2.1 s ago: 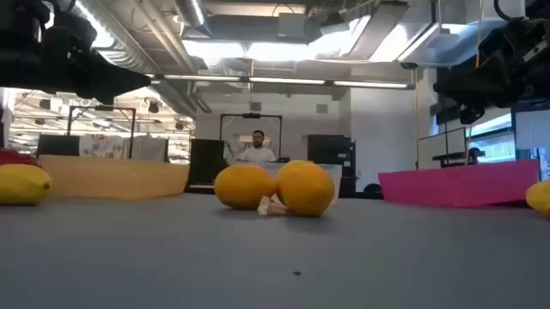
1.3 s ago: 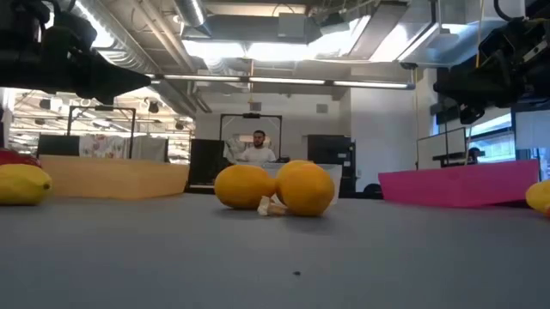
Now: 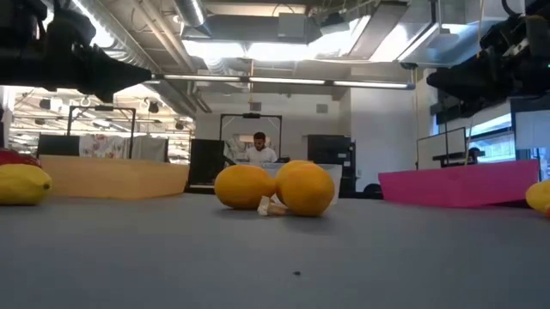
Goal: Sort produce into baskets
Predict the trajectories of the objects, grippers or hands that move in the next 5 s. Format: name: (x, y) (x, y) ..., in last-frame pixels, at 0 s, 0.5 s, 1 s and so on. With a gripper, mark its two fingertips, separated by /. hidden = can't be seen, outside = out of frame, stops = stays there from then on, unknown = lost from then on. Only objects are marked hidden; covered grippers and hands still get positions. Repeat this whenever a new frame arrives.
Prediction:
robot's left gripper: (151, 75)/(150, 74) (151, 70)/(150, 69) (153, 62)/(153, 61) (167, 60)/(167, 59) (178, 63)/(178, 62) (179, 62)/(179, 60) (179, 60)/(179, 59) (179, 57)/(179, 56) (178, 45)/(178, 43) (178, 46)/(178, 45) (180, 50)/(180, 49)
robot's right gripper: (429, 79)/(428, 81) (423, 61)/(423, 63) (403, 66)/(403, 68) (389, 92)/(389, 92) (421, 137)/(422, 137) (432, 177)/(432, 176) (410, 174)/(411, 174) (366, 104)/(366, 106) (327, 82)/(326, 93) (303, 128)/(300, 131) (311, 157)/(293, 147)

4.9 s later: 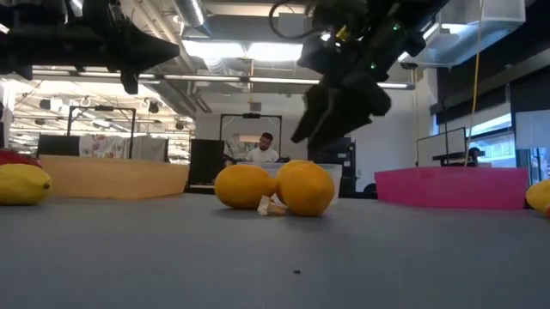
yellow lemon: (298, 180) (296, 179) (293, 178) (317, 163) (357, 139) (398, 115) (407, 155) (407, 176) hidden hidden hidden
robot's right gripper: (309, 148)/(295, 142) (316, 183)/(294, 168) (307, 182)/(295, 173) (312, 127)/(304, 128) (370, 86)/(365, 86) (399, 114)/(403, 110) (400, 153)/(412, 149) (399, 174)/(411, 170) (394, 174)/(409, 166) (375, 133)/(389, 131) (348, 95)/(353, 112)

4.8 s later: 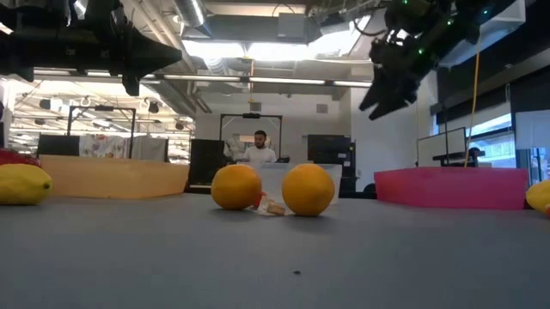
orange-yellow lemon: (308, 190) (308, 190) (308, 190) (308, 190) (303, 189) (305, 188) (332, 160) (368, 134) (407, 130) (420, 152) (421, 173)
robot's right gripper: (359, 107)/(368, 118) (339, 89)/(335, 111) (321, 103)/(308, 126) (314, 156)/(299, 171) (313, 173)/(296, 189) (312, 177)/(301, 187) (335, 143)/(324, 154) (375, 120)/(367, 123) (407, 124)/(409, 122) (416, 147)/(426, 146) (410, 175)/(420, 174)

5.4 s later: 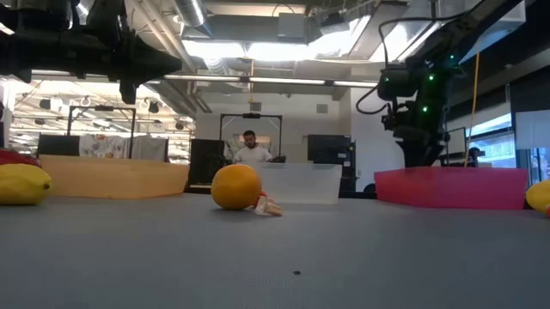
orange-yellow lemon: (236, 187) (236, 187) (236, 187) (236, 187) (237, 187) (241, 187) (247, 174) (297, 131) (362, 115) (425, 158) (444, 188)
robot's left gripper: (182, 65)/(182, 63) (182, 65)/(182, 64) (182, 77)/(182, 66) stops
robot's right gripper: (408, 176)/(421, 173) (372, 131)/(381, 139) (308, 89)/(310, 109) (253, 100)/(264, 126) (227, 153)/(247, 167) (234, 183)/(252, 191) (242, 169)/(253, 174) (287, 114)/(293, 119) (368, 113)/(372, 116) (421, 163)/(432, 163) (427, 181)/(439, 181)

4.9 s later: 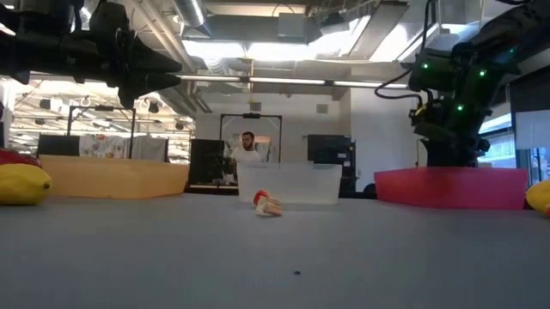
robot's right gripper: (427, 181)/(440, 182) (423, 176)/(440, 177) (364, 112)/(374, 124) (324, 101)/(328, 113) (299, 133)/(300, 139) (281, 157)/(280, 158) (273, 184)/(272, 186) (271, 196)/(270, 196) (275, 186)/(274, 185) (266, 193)/(265, 192) (269, 196)/(269, 196)

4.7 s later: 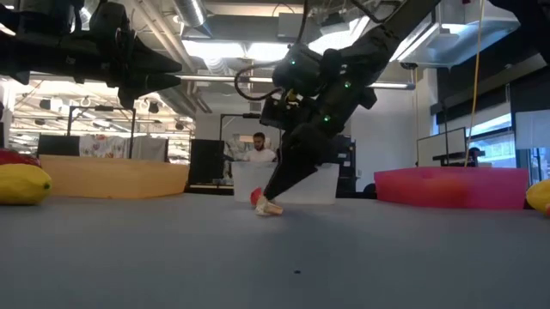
red-tipped wrapped candy: (261, 199) (260, 200) (278, 180) (295, 160) (311, 150) (312, 160) hidden hidden hidden hidden hidden
beige wrapped candy: (269, 208) (269, 208) (269, 208) (269, 209) (269, 209) (269, 209) (269, 209) (269, 209) (271, 209) (277, 209) (283, 209)
robot's right gripper: (268, 196)/(267, 196) (269, 196)/(269, 196) (271, 166)/(271, 166) (297, 138)/(297, 138) (315, 147)/(315, 147) (314, 151)/(316, 151) (295, 142)/(298, 146) (287, 129)/(284, 134) (286, 159)/(281, 160) (267, 186)/(260, 188) (272, 208)/(269, 209)

